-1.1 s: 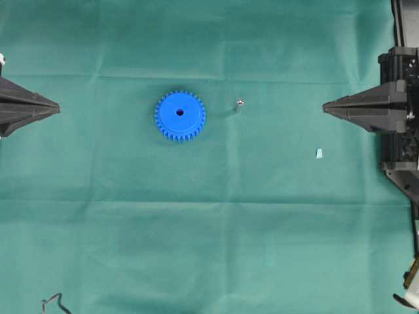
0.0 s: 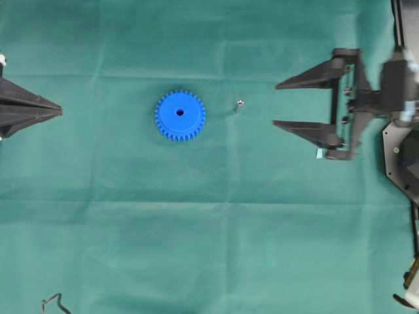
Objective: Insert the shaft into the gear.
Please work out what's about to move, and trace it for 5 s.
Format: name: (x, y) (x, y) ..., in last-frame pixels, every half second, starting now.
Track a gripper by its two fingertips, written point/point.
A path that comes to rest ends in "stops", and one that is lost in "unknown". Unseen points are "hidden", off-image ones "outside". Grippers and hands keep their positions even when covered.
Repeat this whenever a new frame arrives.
small metal shaft: (239, 106) (239, 106) (239, 106) (239, 106) (239, 106) (243, 103) (226, 100) (186, 101) (181, 105) (181, 108) (180, 110)
robot's right gripper: (281, 127)/(284, 83) (249, 117)/(257, 86) (239, 119)/(249, 92) (240, 117)/(248, 98) (244, 111)/(246, 105) (249, 106)/(251, 99) (233, 104)/(235, 97) (193, 104)/(194, 97) (187, 107)/(189, 100) (186, 110)/(188, 103) (185, 111)/(187, 104)

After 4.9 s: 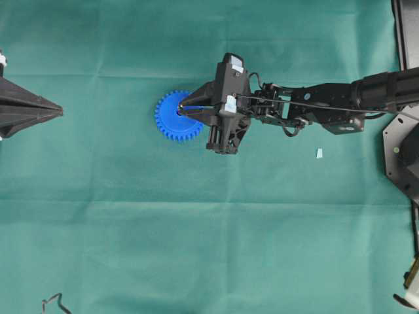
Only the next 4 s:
robot's right gripper: (185, 111)/(187, 104) (184, 112)/(186, 106) (185, 113)/(187, 106) (179, 122)/(188, 91) (187, 104)/(196, 70) (244, 92)/(251, 53) (307, 100)/(311, 59) (318, 104)/(322, 63) (317, 104)/(321, 63)

